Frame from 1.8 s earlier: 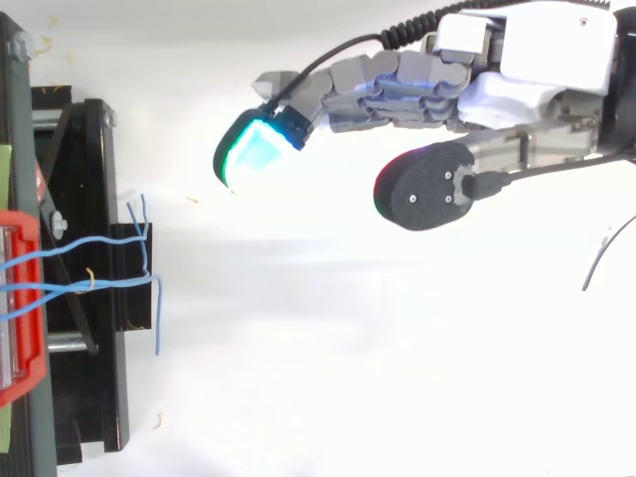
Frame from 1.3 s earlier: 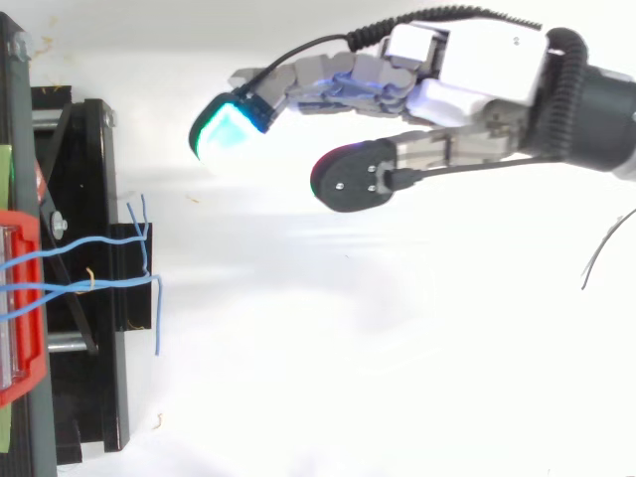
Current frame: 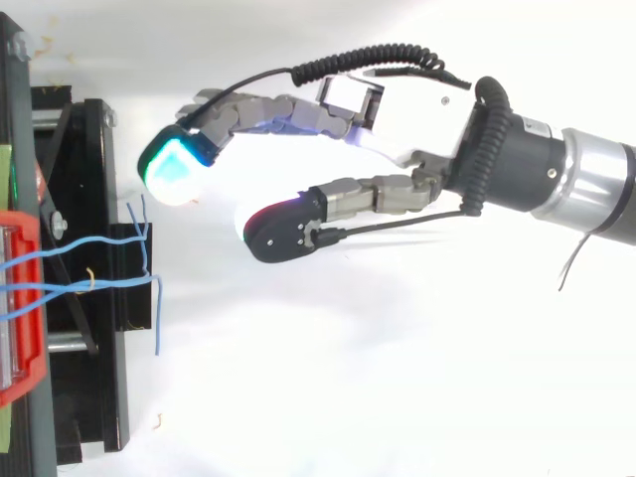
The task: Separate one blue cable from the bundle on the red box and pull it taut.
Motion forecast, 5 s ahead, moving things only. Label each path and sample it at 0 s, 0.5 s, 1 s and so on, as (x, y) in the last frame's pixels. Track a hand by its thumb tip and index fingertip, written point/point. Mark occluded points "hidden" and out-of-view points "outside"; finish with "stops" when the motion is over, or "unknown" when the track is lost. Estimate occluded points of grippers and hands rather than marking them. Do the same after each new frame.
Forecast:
long blue cable: (109, 284) (109, 284) (109, 284) (108, 286) (108, 287) (111, 289) (114, 291) (117, 290) (120, 289) (124, 289) (128, 283)
wavy blue cable: (89, 240) (89, 247) (89, 255) (86, 275) (87, 280) (90, 290) (93, 298) (96, 298) (97, 293) (99, 291) (101, 285)
hooked blue cable: (104, 282) (104, 282) (104, 282) (102, 284) (103, 286) (106, 288) (109, 289) (112, 290) (113, 293) (114, 297) (117, 291)
yellow rubber band: (89, 282) (89, 282) (89, 282) (90, 284) (91, 285) (93, 289) (95, 292) (96, 292) (95, 289) (96, 291) (107, 287)
five-fingered robot hand: (240, 232)/(160, 200) (198, 260)/(121, 225) (157, 288)/(81, 249) (137, 299)/(70, 270) (133, 301)/(78, 276) (137, 322)/(91, 295) (139, 335)/(105, 312) (143, 325)/(119, 315) (145, 317)/(122, 312) (142, 314)/(121, 313) (154, 299)/(131, 296)

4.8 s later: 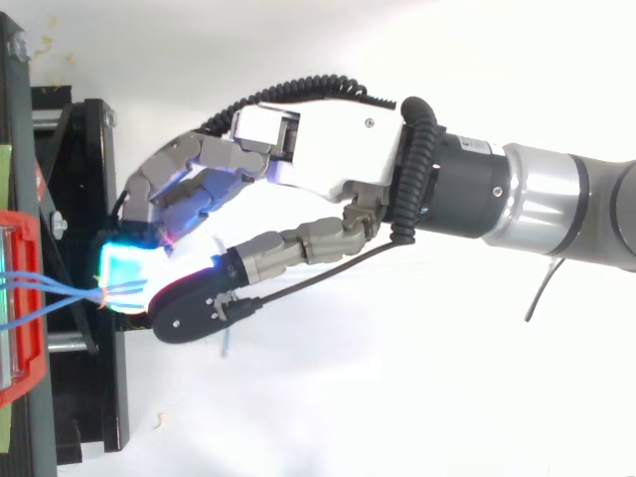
long blue cable: (127, 289) (129, 274) (127, 281) (128, 298) (141, 324) (159, 344) (157, 344) (155, 347) (164, 347) (172, 340) (176, 322)
wavy blue cable: (100, 290) (101, 276) (77, 261) (83, 248) (93, 246) (105, 241) (84, 246) (95, 245) stops
hooked blue cable: (116, 299) (119, 279) (118, 283) (117, 298) (121, 325) (129, 348) (128, 349) (126, 352) (123, 354) (119, 357) (118, 359)
yellow rubber band: (103, 294) (113, 275) (113, 279) (116, 296) (118, 320) (115, 337) (116, 337) (114, 342) (113, 345) (111, 348) (110, 350)
five-fingered robot hand: (147, 310)/(124, 311) (165, 282)/(140, 274) (161, 279)/(140, 272) (166, 296)/(144, 292) (179, 313)/(154, 328) (195, 307)/(164, 355) (204, 356)/(172, 358) (202, 356)/(164, 356) (193, 301)/(160, 356) (193, 276)/(155, 359) (193, 275)/(155, 360)

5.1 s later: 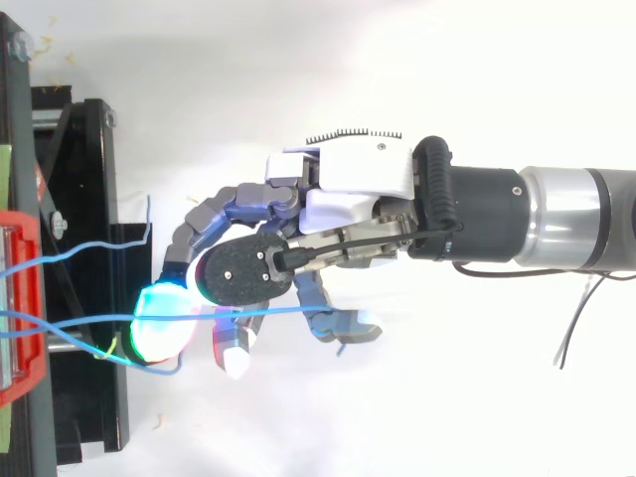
long blue cable: (177, 318) (177, 317) (176, 308) (176, 305) (176, 306) (176, 316) (177, 317) (179, 315) (179, 312) (178, 304) (177, 297)
hooked blue cable: (118, 359) (117, 357) (117, 340) (117, 334) (119, 335) (118, 334) (119, 333) (120, 332) (121, 329) (126, 323) (131, 315)
yellow rubber band: (109, 350) (109, 347) (113, 332) (114, 327) (114, 328) (114, 329) (117, 327) (123, 326) (125, 324) (134, 318) (144, 315)
five-fingered robot hand: (193, 274)/(155, 360) (199, 304)/(156, 357) (198, 290)/(161, 338) (205, 291)/(171, 329) (217, 303)/(184, 325) (221, 306)/(186, 337) (228, 329)/(193, 341) (227, 334)/(197, 341) (228, 330)/(200, 336) (241, 316)/(219, 319) (259, 305)/(241, 305)

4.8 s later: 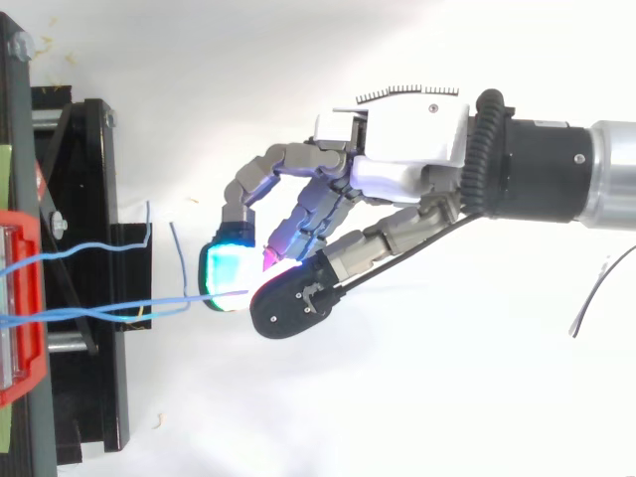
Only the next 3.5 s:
wavy blue cable: (92, 244) (82, 229) (91, 244) (93, 241) (97, 244) (97, 244) (94, 242) (91, 241)
yellow rubber band: (139, 315) (152, 316) stops
five-fingered robot hand: (248, 307)/(230, 309) (275, 303)/(259, 300) (272, 315)/(254, 309) stops

